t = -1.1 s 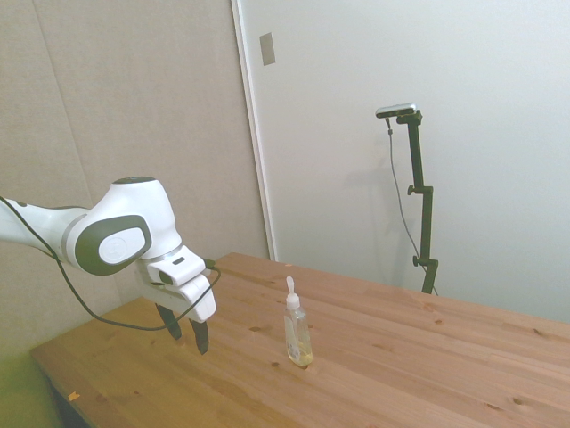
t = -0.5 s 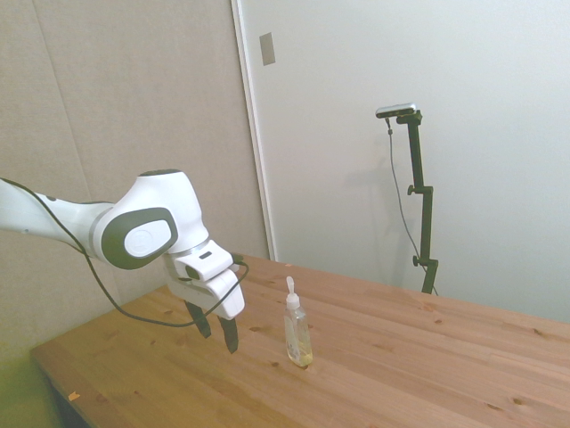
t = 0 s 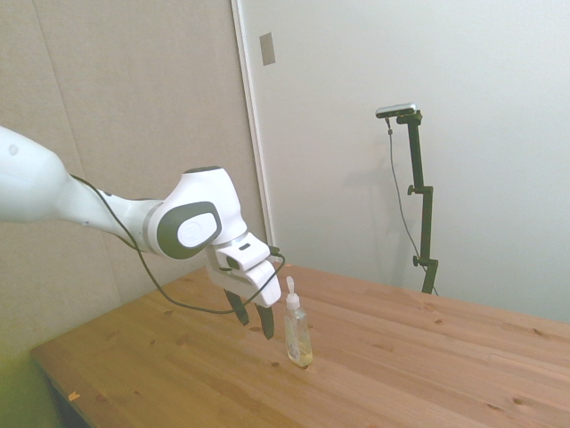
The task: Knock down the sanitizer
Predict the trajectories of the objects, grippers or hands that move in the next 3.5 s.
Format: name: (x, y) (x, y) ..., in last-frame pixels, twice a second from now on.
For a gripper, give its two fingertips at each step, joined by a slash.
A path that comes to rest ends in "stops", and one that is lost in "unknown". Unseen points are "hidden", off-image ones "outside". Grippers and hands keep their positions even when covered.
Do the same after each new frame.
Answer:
clear sanitizer pump bottle: (297, 330) (297, 330) (297, 330) (306, 327) (343, 340) (350, 342) stops
robot gripper: (246, 324)/(269, 339) (260, 320)/(273, 328) (272, 325)/(276, 326) (292, 322)/(295, 322) (329, 320)/(331, 319) (334, 317)/(338, 318) (302, 313)/(312, 318) (270, 309)/(287, 318)

